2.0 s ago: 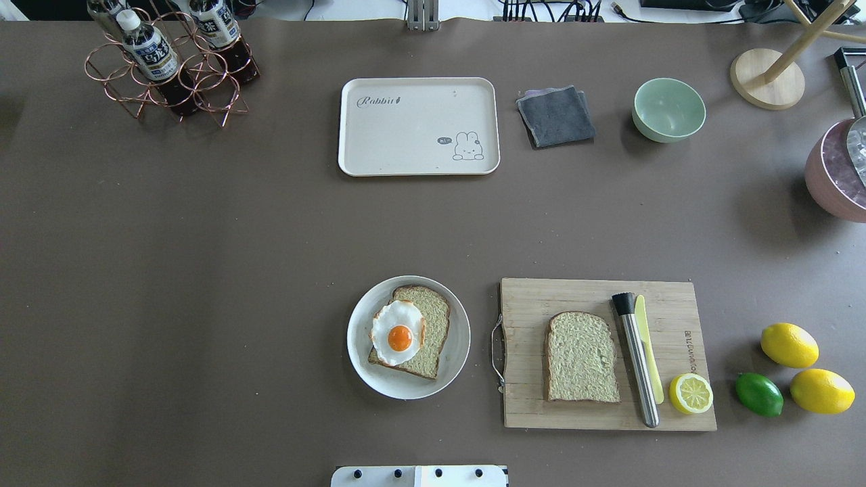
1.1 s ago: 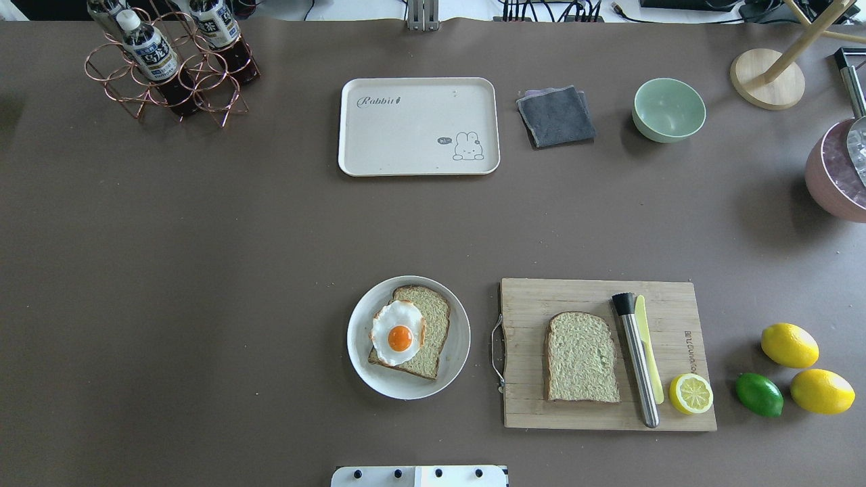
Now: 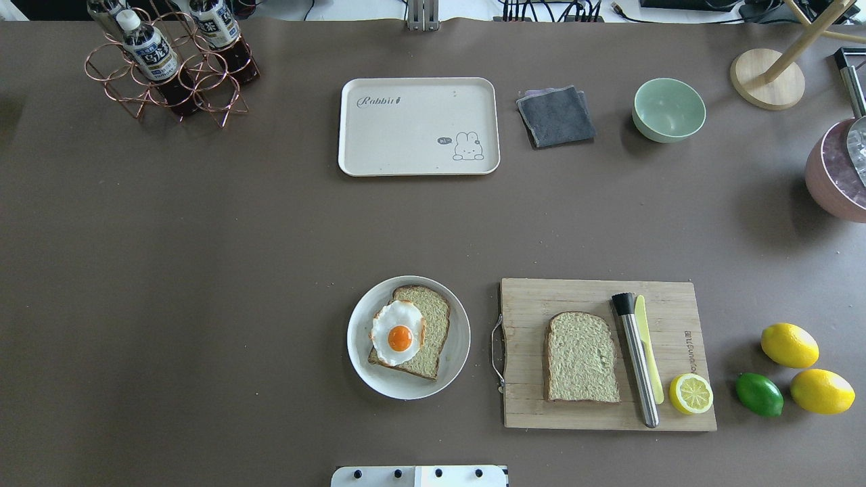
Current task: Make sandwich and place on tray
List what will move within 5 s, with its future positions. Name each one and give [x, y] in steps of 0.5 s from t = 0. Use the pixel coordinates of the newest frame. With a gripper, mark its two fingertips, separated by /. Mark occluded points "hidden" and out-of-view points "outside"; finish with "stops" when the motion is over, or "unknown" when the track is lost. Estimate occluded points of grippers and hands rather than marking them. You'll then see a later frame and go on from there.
robot's left gripper: outside outside outside outside outside outside outside outside outside outside outside/[28, 139]

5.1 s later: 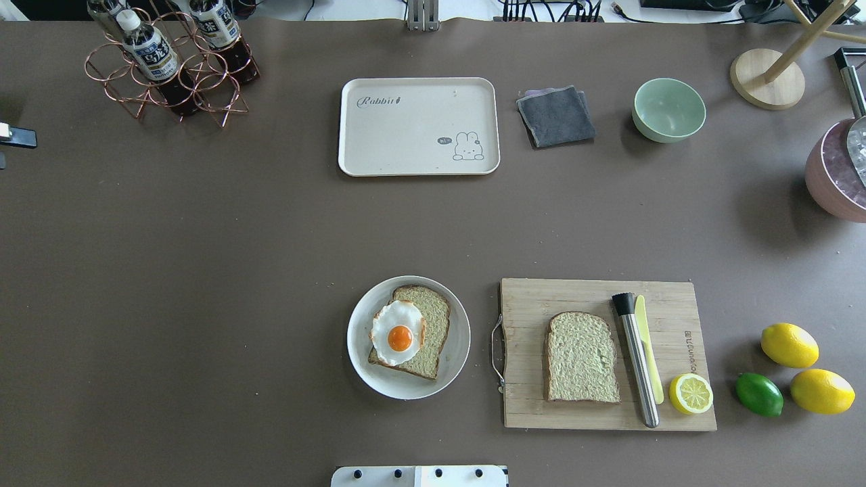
robot's left gripper: [7, 162]/[36, 142] [58, 180]/[89, 160] [90, 199]/[123, 179] [137, 226]/[171, 207] [147, 233]/[182, 215] stops
robot's right gripper: outside [799, 170]/[823, 184] [673, 207]/[703, 222] [598, 274]/[633, 283] [584, 335]/[620, 341] [588, 354]/[620, 359] [584, 361]/[618, 365] [582, 364]/[616, 368] [577, 356]/[613, 361] [572, 351]/[607, 356] [580, 351]/[613, 354]

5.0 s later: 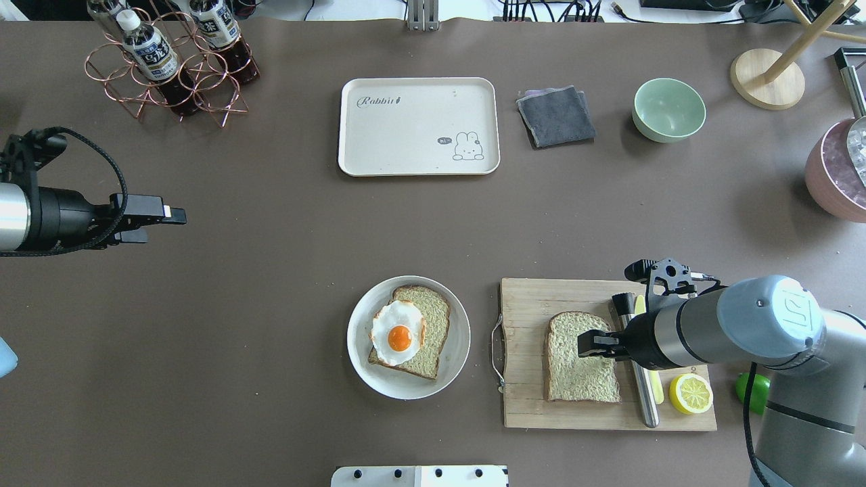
plain bread slice: [582, 357] [582, 357] [585, 357] [575, 352] [533, 338] [465, 324] [421, 320] [408, 319] stops
robot's left gripper: [150, 236]/[185, 218] [150, 236]/[185, 219] [150, 236]/[186, 219] [151, 235]/[186, 218] [151, 235]/[186, 218] [150, 236]/[186, 219] [149, 237]/[185, 220] [152, 236]/[187, 219] [159, 232]/[194, 215] [182, 235]/[217, 219] [230, 253]/[266, 238]
robot's right gripper: [579, 351]/[613, 354] [584, 354]/[617, 357] [592, 357]/[605, 358] [585, 352]/[590, 352] [552, 332]/[557, 333] [484, 315]/[487, 316] [429, 313]/[433, 314] [426, 315]/[430, 315] [427, 314]/[431, 315] [428, 260]/[471, 272] [489, 178]/[543, 199]

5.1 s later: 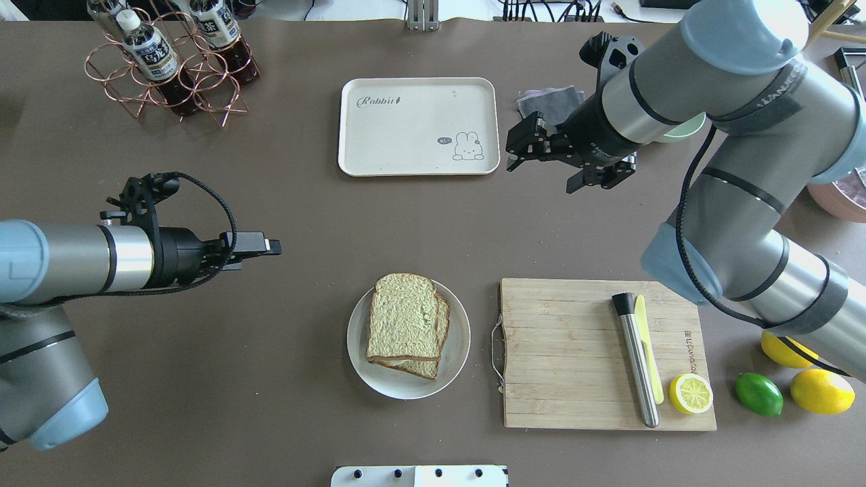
plain bread slice: [405, 318] [405, 318] [405, 318] [405, 318] [405, 318] [406, 318] [413, 310] [421, 260] [427, 192] [425, 118] [409, 101]
round white plate: [409, 337] [409, 337] [409, 337] [409, 337] [410, 337] [411, 337] [418, 329] [427, 280] [435, 210] [433, 133] [415, 115]
brown-crusted bread slice: [411, 333] [411, 333] [411, 333] [411, 333] [412, 333] [413, 333] [419, 325] [428, 276] [436, 207] [433, 131] [416, 113]
fried egg: hidden hidden hidden hidden hidden hidden [407, 325] [416, 277] [424, 208] [423, 133] [409, 114]
robot's left gripper: [245, 263]/[281, 250] [303, 305]/[330, 298] [336, 319]/[361, 315] [345, 331]/[370, 327] [348, 332]/[367, 329] [351, 331]/[364, 330] [361, 326]/[363, 326] [369, 298]/[371, 298] [378, 216]/[379, 215] [385, 151]/[386, 150] [367, 137]/[368, 136]
robot's right gripper: [510, 168]/[564, 188] [578, 160]/[630, 174] [599, 167]/[649, 180] stops

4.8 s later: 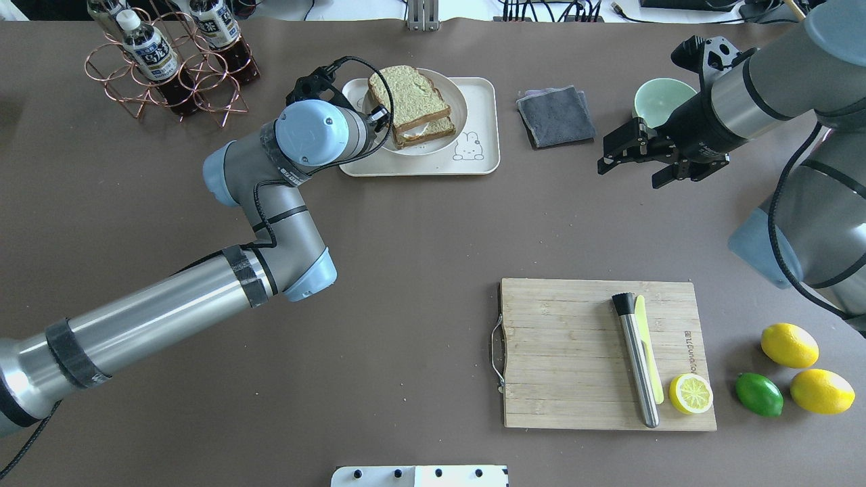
robot's left gripper: [371, 137]/[372, 136] [370, 141]/[372, 140] [359, 146]/[378, 130] [335, 134]/[361, 113] [249, 134]/[292, 106] [92, 122]/[149, 108] outside outside outside outside outside
robot's right gripper: [600, 170]/[650, 183] [600, 171]/[650, 183] [599, 171]/[649, 184] [597, 169]/[647, 181] [602, 164]/[652, 177] [669, 149]/[719, 159] [820, 144]/outside outside outside outside outside

